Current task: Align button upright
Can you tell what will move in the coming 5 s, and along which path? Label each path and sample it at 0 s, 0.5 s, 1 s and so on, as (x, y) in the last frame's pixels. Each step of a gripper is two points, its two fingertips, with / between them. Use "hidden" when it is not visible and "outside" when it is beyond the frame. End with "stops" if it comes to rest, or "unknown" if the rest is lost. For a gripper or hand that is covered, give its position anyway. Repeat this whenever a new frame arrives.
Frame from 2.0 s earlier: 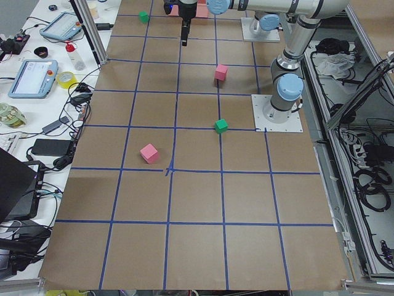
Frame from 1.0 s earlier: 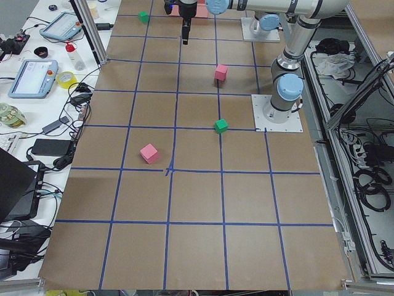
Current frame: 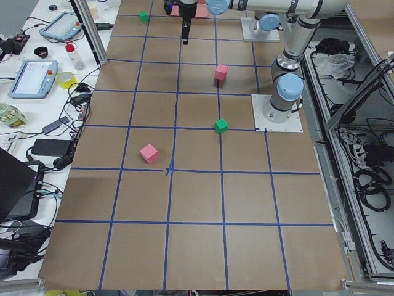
robot's left gripper: (185, 45)/(187, 33) (185, 46)/(186, 34) (185, 46)/(186, 34) (184, 46)/(186, 34) (184, 47)/(186, 34) (184, 46)/(186, 34) (185, 45)/(186, 33) (185, 47)/(186, 35) (184, 47)/(185, 35) (182, 49)/(183, 37) (177, 45)/(179, 33)
robot's right gripper: outside outside outside outside outside outside outside outside (187, 1)/outside (186, 3)/outside (186, 6)/outside

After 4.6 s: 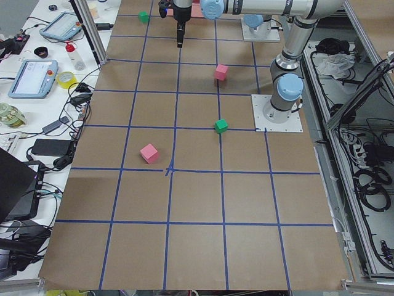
yellow-capped push button: hidden hidden hidden hidden hidden hidden hidden (162, 39) (162, 46) (163, 56) (164, 63)
robot's right gripper: (186, 4)/outside (186, 7)/(188, 1) (187, 7)/(188, 4) (188, 2)/outside outside outside (169, 18)/(170, 15) (166, 39)/(167, 36) (165, 54)/(165, 51) (167, 62)/(167, 59) (167, 65)/(167, 61)

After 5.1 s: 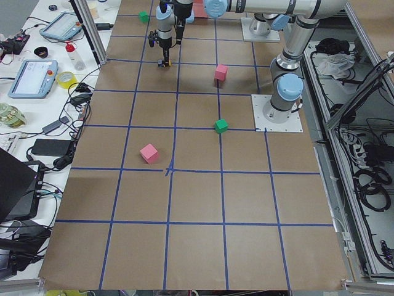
robot's left gripper: (178, 45)/(180, 32) (178, 45)/(180, 33) (179, 47)/(181, 34) (179, 51)/(180, 39) (175, 60)/(177, 48) (178, 68)/(179, 56) (176, 66)/(177, 54) (175, 66)/(175, 54) (175, 68)/(176, 57) (170, 68)/(171, 57) (167, 66)/(168, 56)
robot's right gripper: (167, 65)/(167, 61) (166, 60)/(165, 51) (169, 35)/(167, 26) (172, 4)/outside outside outside outside stops

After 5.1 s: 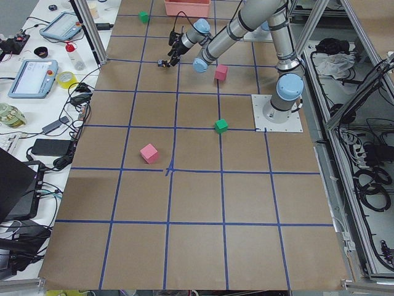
yellow-capped push button: (164, 63) (164, 63) (164, 63) (164, 61) (163, 55) (166, 52) (172, 51) (174, 51) (176, 54) (178, 56) (178, 57)
robot's left gripper: (167, 67)/(168, 56) (168, 68)/(169, 58) (168, 69)/(169, 60) (167, 66)/(168, 61) (166, 60)/(167, 56) (168, 51)/(169, 47) (177, 51)/(177, 47) (181, 50)/(179, 45) (182, 55)/(179, 50) (182, 56)/(179, 52) (184, 58)/(179, 52)

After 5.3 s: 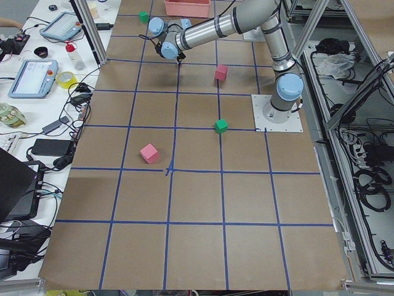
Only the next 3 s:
robot's left gripper: (185, 58)/(177, 48) (178, 50)/(169, 39) (186, 45)/(180, 32) (185, 48)/(188, 37) (172, 54)/(176, 43) (173, 51)/(177, 40) (182, 48)/(186, 36)

